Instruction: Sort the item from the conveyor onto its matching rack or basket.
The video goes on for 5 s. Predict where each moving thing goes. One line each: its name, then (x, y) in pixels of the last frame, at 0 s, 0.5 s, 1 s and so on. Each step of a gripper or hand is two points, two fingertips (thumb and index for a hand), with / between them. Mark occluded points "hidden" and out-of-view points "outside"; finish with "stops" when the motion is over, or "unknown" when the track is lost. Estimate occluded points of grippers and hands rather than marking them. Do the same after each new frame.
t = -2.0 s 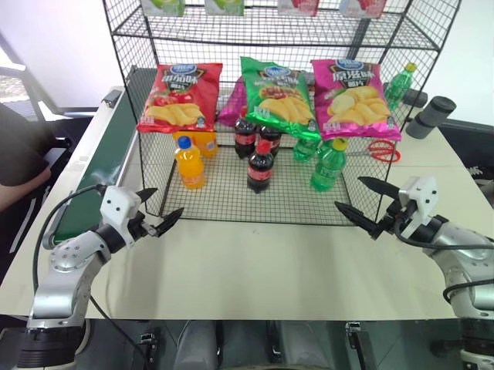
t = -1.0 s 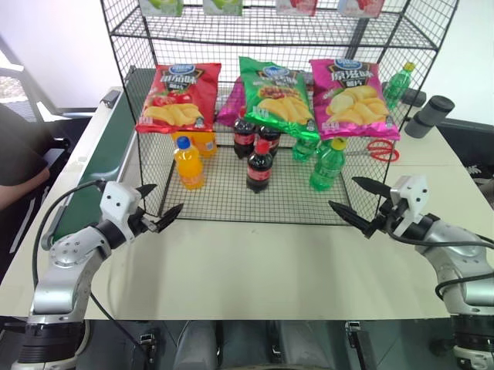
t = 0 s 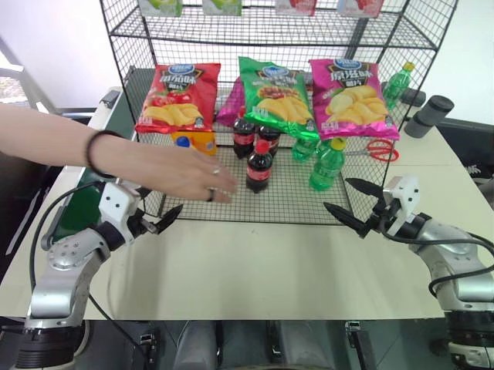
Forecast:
cola bottle with red cap: (259, 166) (245, 176) (215, 175) (35, 27) (115, 55) (127, 62) (120, 73) (112, 88) (103, 102) (93, 121) (82, 139)
left gripper: (157, 185)/(184, 204) (158, 183)/(185, 203) (160, 182)/(187, 201) (151, 184)/(180, 201) (73, 166)/(115, 173) (57, 176)/(99, 172) (56, 173)/(98, 170) (61, 179)/(104, 175) (64, 184)/(105, 180) (66, 187)/(106, 183) (68, 187)/(107, 182)
right gripper: (345, 179)/(323, 203) (344, 177)/(322, 200) (343, 173)/(320, 197) (337, 174)/(314, 197) (320, 172)/(299, 197) (301, 175)/(281, 200) (291, 177)/(272, 201) (285, 174)/(265, 199) (282, 176)/(262, 202) (272, 183)/(255, 212) (262, 186)/(246, 217)
human hand: (210, 196)/(232, 200) (216, 183)/(234, 180) (193, 156)/(210, 148) outside (96, 34)/(108, 27) (110, 40)/(125, 35) outside outside outside outside outside

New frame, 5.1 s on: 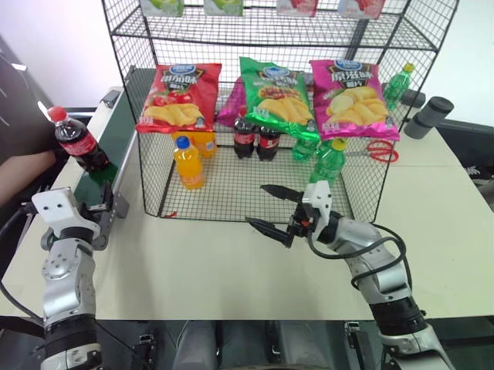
cola bottle with red cap: (80, 143) (67, 166) (53, 190) (92, 201) (162, 210) (222, 216) (238, 218) (242, 212) (262, 179) (262, 168) (259, 165)
left gripper: (68, 187)/(107, 182) (58, 193)/(96, 187) (52, 195)/(87, 187) (95, 200)/(122, 201) (173, 208)/(193, 225) (237, 219)/(246, 243) (252, 224)/(256, 248) (243, 218)/(251, 243) (192, 199)/(214, 221) (186, 198)/(210, 219) (188, 195)/(212, 217)
right gripper: (260, 187)/(245, 217) (258, 190)/(243, 221) (255, 192)/(240, 223) (253, 191)/(240, 223) (253, 190)/(242, 223) (243, 197)/(234, 231) (237, 202)/(229, 234) (241, 200)/(233, 226) (269, 169)/(251, 187) (272, 163)/(252, 176) (280, 165)/(258, 181)

